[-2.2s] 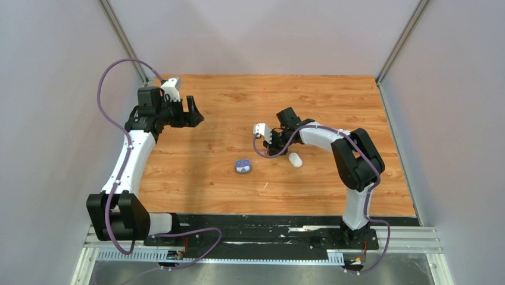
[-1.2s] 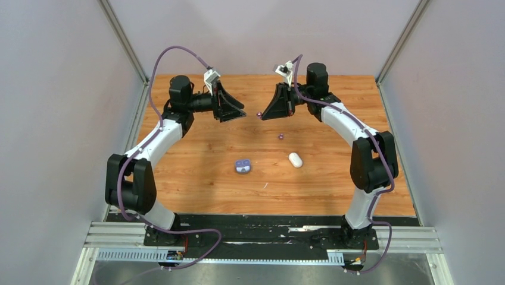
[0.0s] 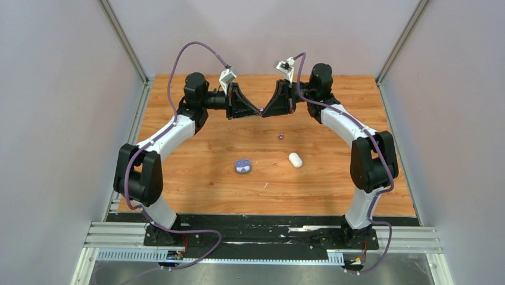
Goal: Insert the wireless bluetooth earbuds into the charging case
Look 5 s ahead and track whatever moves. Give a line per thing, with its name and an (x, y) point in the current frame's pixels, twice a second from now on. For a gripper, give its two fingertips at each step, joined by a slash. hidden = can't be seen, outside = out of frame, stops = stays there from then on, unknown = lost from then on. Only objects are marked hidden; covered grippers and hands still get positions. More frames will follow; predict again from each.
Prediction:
purple earbud: (261, 112) (260, 109) (236, 133) (231, 139) (221, 134) (220, 139) (213, 141) stops
robot's left gripper: (260, 113)/(260, 113) (258, 110)/(258, 110) (235, 133)/(235, 133) (231, 140)/(231, 140) (221, 133)/(221, 133) (217, 137)/(217, 137) (211, 141)/(211, 141) stops
robot's right gripper: (262, 114)/(262, 113) (266, 116)/(265, 113) (264, 125)/(265, 120) (260, 126)/(261, 119) (258, 155)/(262, 148) (247, 146)/(248, 141) (243, 153)/(244, 149) (241, 159)/(241, 156) (240, 160)/(240, 158) stops

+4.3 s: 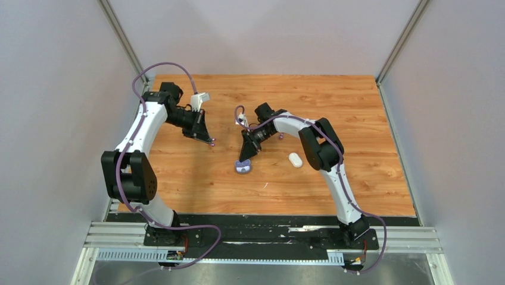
purple earbud: (212, 142) (213, 142) (213, 142) (213, 142) (221, 123) hidden hidden hidden hidden hidden hidden
open purple charging case: (243, 166) (243, 167) (244, 167) (241, 163) (237, 126) hidden hidden hidden hidden hidden hidden
robot's left gripper: (211, 142)/(211, 142) (211, 143)/(211, 143) (212, 143)/(212, 143) (212, 142)/(212, 142) (219, 124)/(219, 124) (230, 120)/(230, 120) stops
robot's right gripper: (240, 161)/(240, 159) (240, 161)/(240, 160) (241, 163)/(241, 161) (240, 159)/(240, 157) (235, 120)/(236, 118) (231, 113)/(232, 111) (230, 112)/(230, 109) stops

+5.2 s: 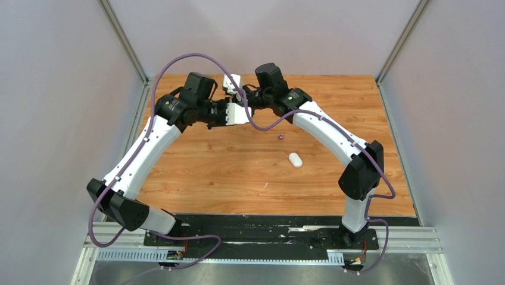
purple earbud: hidden hidden hidden hidden hidden hidden hidden hidden (259, 124) (276, 132) (276, 151)
open purple charging case: hidden hidden hidden hidden hidden hidden hidden hidden (263, 124) (280, 131) (280, 149)
robot's left gripper: (231, 118)/(231, 118) (231, 118)/(231, 118) (231, 115)/(231, 115) (233, 113)/(233, 113) (233, 108)/(233, 109) (234, 109)/(234, 109) (234, 107)/(235, 111) (217, 100)/(224, 123) (216, 110)/(228, 126) (232, 117)/(242, 123) (234, 120)/(243, 122)
robot's right gripper: (227, 111)/(228, 108) (228, 111)/(228, 108) (229, 109)/(229, 106) (229, 106)/(230, 103) (229, 106)/(229, 103) (228, 106)/(229, 103) (228, 105)/(229, 102) (224, 111)/(225, 108) (251, 120)/(252, 117) (281, 130)/(283, 127) (283, 140)/(284, 138)

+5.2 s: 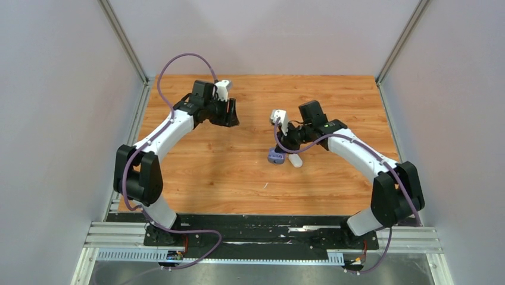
purple earbud: (273, 158) (268, 173) (266, 176) stops
purple earbud: hidden hidden hidden hidden hidden (281, 137) hidden hidden hidden (263, 123) (261, 121)
open purple charging case: (276, 156) (271, 172) (269, 174) stops
robot's left gripper: (228, 120)/(238, 122) (213, 122)/(223, 125) (210, 126)/(220, 129) (211, 126)/(221, 130) (211, 126)/(221, 130) (211, 127)/(222, 130) (211, 128)/(222, 131) (212, 129)/(222, 132) (214, 128)/(223, 133) (233, 120)/(235, 132) (250, 118)/(251, 130)
robot's right gripper: (275, 150)/(276, 148) (269, 169)/(269, 166) (266, 172)/(266, 170) (261, 164)/(261, 160) (272, 129)/(274, 124) (288, 136)/(289, 131) (282, 140)/(282, 135) (279, 141)/(279, 137) (273, 139)/(273, 138) (264, 122)/(263, 122) (260, 120)/(260, 120)

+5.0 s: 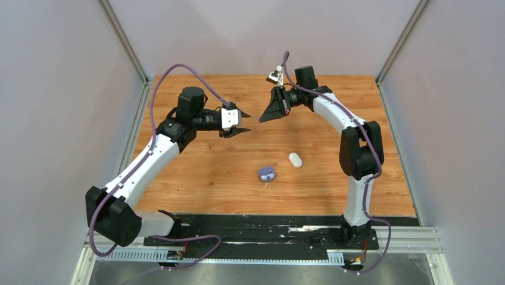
purple earbud: (260, 120) (258, 118) (256, 119) (256, 120) (257, 120) (259, 117) (255, 117) (253, 117) hidden hidden (249, 117)
robot's left gripper: (250, 117)/(251, 129) (252, 115)/(253, 124) (255, 117)/(255, 120) (255, 118)/(256, 120) (252, 110)/(255, 121) (240, 96)/(245, 99) (249, 114)/(251, 114) (251, 115)/(252, 115) (252, 113)/(252, 113) stops

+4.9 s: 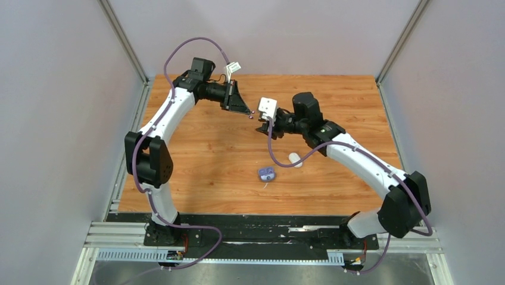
purple earbud: (264, 176) (264, 176) (264, 176) (264, 176) (264, 176) (262, 176) (261, 163) hidden hidden hidden hidden
purple earbud: (251, 115) (236, 134) (234, 142) (234, 142) (233, 143) (233, 143) (232, 143) (233, 126) (237, 116) hidden hidden
open purple charging case: (267, 174) (267, 174) (267, 174) (267, 174) (267, 175) (265, 174) (264, 162) (256, 139) (247, 121) (245, 116) (245, 116)
robot's left gripper: (250, 112)/(250, 112) (237, 131)/(237, 131) (234, 139)/(234, 139) (233, 140)/(233, 140) (234, 141)/(234, 141) (234, 141)/(234, 141) (233, 141)/(233, 141) (231, 125)/(231, 125) (236, 115)/(236, 115) (241, 114)/(241, 114) (242, 118)/(242, 118)
robot's right gripper: (257, 129)/(259, 120) (274, 138)/(276, 134) (267, 155)/(268, 153) (268, 166)/(268, 164) (267, 168)/(268, 166) (268, 172)/(268, 170) (268, 163)/(268, 162) (260, 132)/(260, 131) (250, 113)/(250, 112) stops

